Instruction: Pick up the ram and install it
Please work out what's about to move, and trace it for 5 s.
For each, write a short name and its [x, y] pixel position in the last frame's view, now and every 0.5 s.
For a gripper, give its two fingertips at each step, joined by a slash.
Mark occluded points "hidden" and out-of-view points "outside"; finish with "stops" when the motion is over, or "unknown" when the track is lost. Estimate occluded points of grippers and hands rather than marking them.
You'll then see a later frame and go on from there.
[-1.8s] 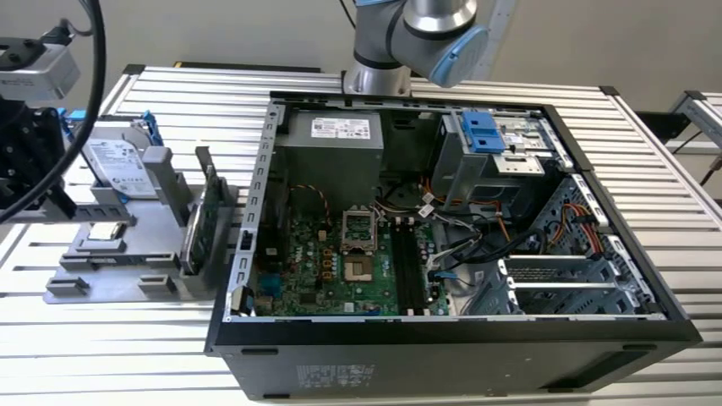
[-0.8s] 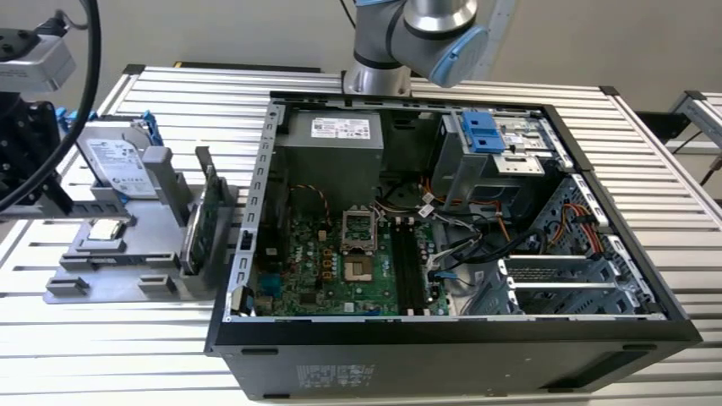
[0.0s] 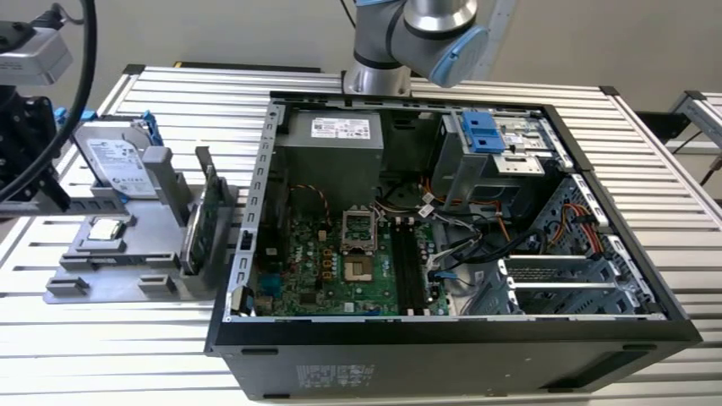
RAM stick: [58, 206] [56, 204] [55, 203] [53, 201] [52, 199] [51, 198] [49, 196] [48, 195] [46, 193] stops
gripper: [58, 211]/[58, 211] [56, 209]/[56, 209] [54, 207]/[54, 207] [53, 205]/[53, 205] [52, 204]/[52, 204] [51, 203]/[51, 203] [49, 202]/[49, 202] [48, 200]/[48, 200] [47, 198]/[47, 198] stops

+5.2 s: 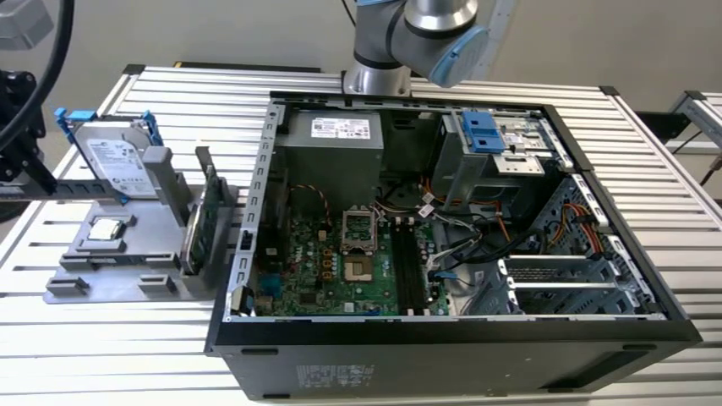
RAM stick: [43, 189] [41, 188] [39, 186] [38, 185] [37, 184] [36, 182] [35, 181] [34, 179] [33, 178] stops
gripper: [43, 195]/[43, 195] [42, 193]/[42, 193] [41, 192]/[41, 192] [39, 190]/[39, 190] [38, 189]/[38, 189] [37, 188]/[37, 188] [36, 186]/[36, 186] [35, 185]/[35, 185] [33, 183]/[33, 183] stops

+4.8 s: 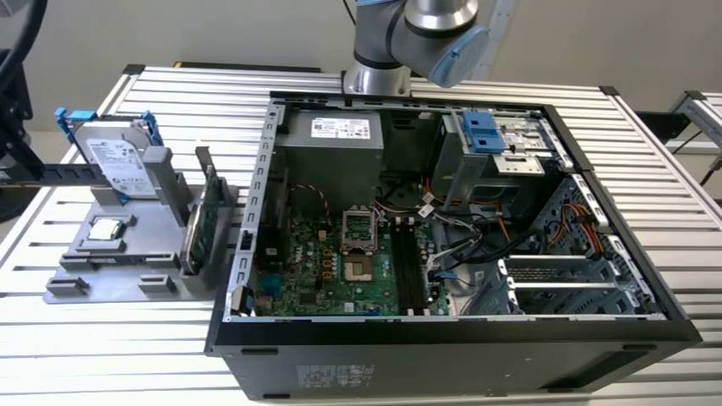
RAM stick: [30, 175] [29, 173] [28, 171] [27, 170] [26, 168] [25, 167] [24, 165] [23, 163] [21, 161] stops
gripper: [30, 180]/[30, 180] [29, 178]/[29, 178] [27, 176]/[27, 176] [26, 175]/[26, 175] [25, 174]/[25, 174] [24, 173]/[24, 173] [23, 171]/[23, 171] [21, 169]/[21, 169] [19, 167]/[19, 167] stops

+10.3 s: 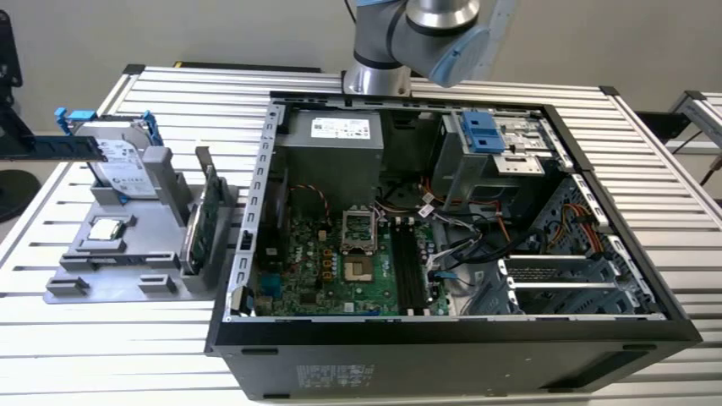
RAM stick: [24, 148] [29, 148] [36, 148] [44, 148] [51, 149] [58, 149] [65, 149] [72, 149] [78, 149] [84, 149] [90, 150]
gripper: [22, 154]/[22, 154] [29, 154]/[29, 154] [37, 154]/[37, 154] [44, 154]/[44, 154] [51, 154]/[51, 154] [59, 154]/[59, 154] [67, 154]/[67, 154] [74, 154]/[74, 154] [81, 154]/[81, 154] [87, 154]/[87, 154] [94, 154]/[94, 154]

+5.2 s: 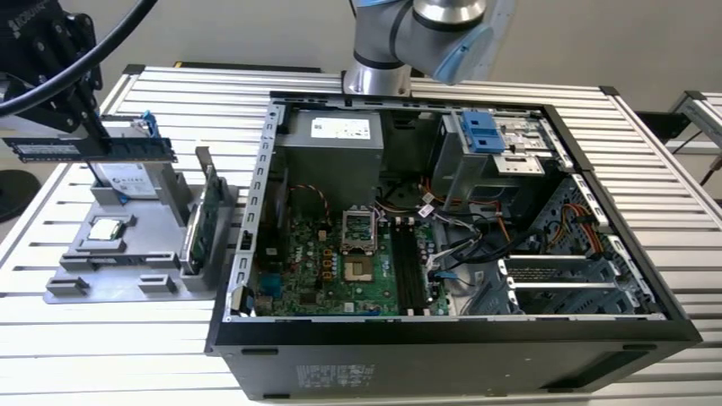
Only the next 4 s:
RAM stick: [92, 150] [98, 150] [104, 150] [111, 150] [118, 150] [125, 150] [132, 150] [139, 150] [145, 150]
gripper: [97, 154]/[97, 154] [104, 154]/[104, 154] [110, 154]/[110, 154] [117, 154]/[117, 154] [124, 154]/[124, 154] [131, 154]/[131, 154] [138, 154]/[138, 154] [144, 154]/[144, 154] [150, 154]/[150, 154]

